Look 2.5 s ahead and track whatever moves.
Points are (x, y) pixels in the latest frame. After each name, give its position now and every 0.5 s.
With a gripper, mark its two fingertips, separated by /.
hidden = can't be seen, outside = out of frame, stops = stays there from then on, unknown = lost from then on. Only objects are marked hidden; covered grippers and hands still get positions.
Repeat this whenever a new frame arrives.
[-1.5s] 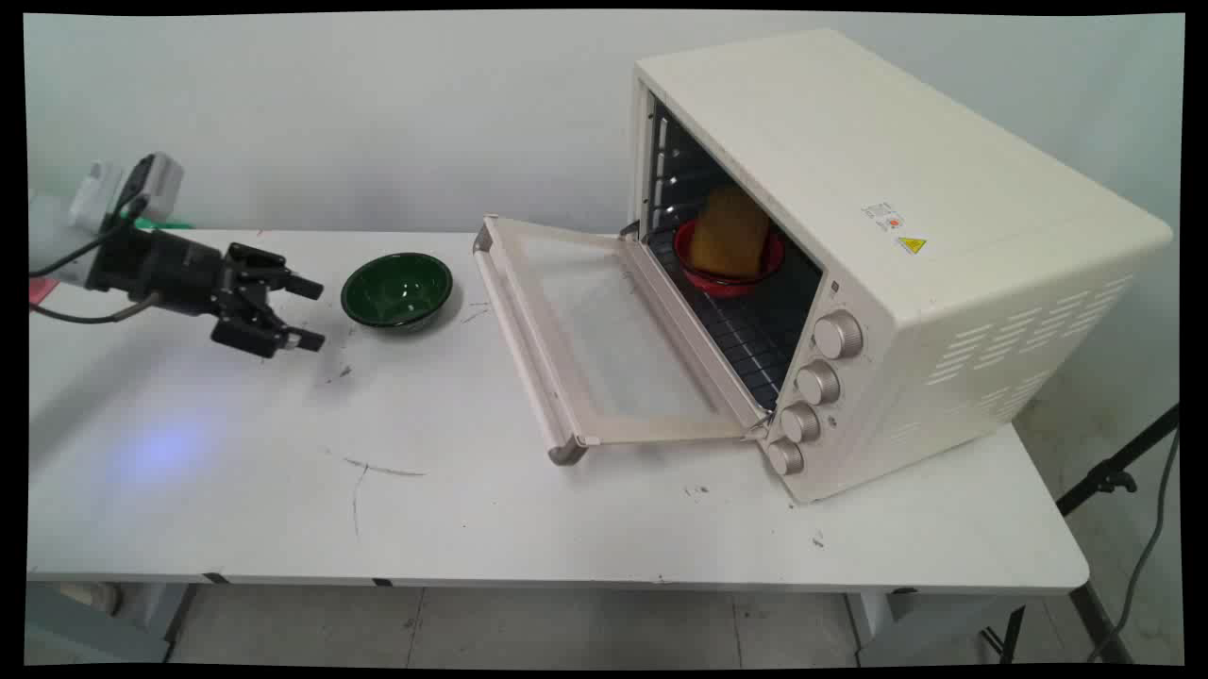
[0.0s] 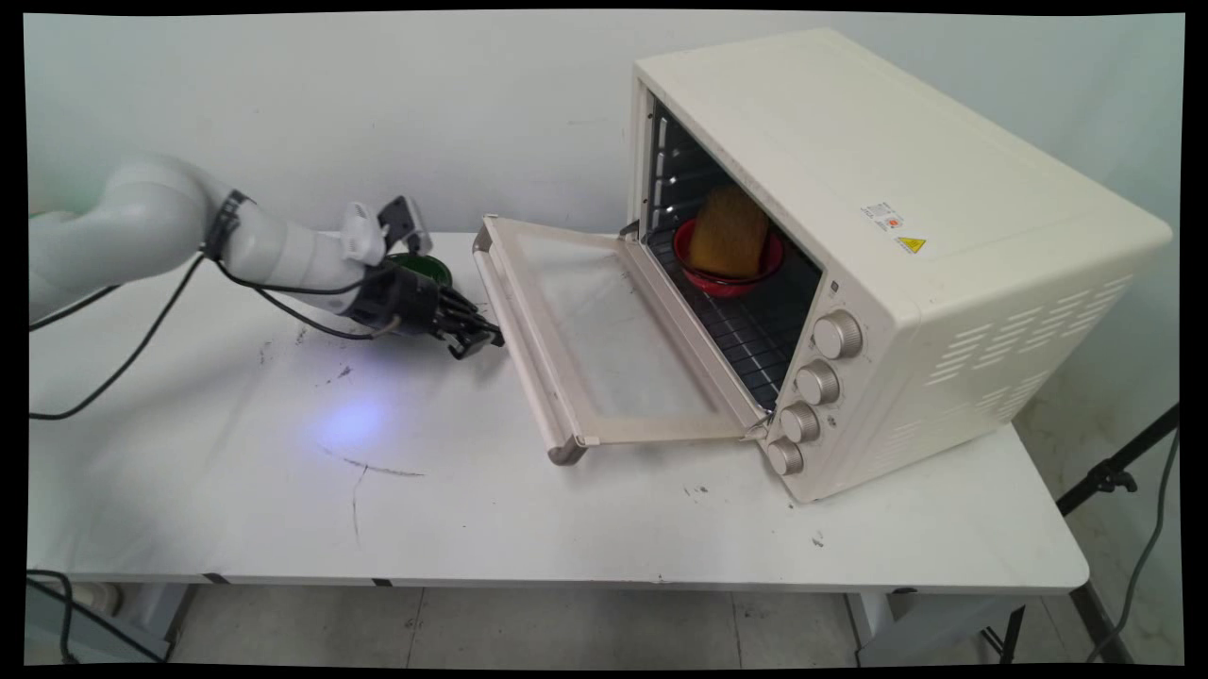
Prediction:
glass oven door: (610, 334) (610, 334) (611, 331) (619, 316) (647, 291) (676, 270)
black robot gripper: (500, 332)/(502, 343) (517, 332)/(513, 343) (535, 324)/(531, 336) (553, 299)/(548, 311) (580, 253)/(575, 265) (600, 215)/(597, 228)

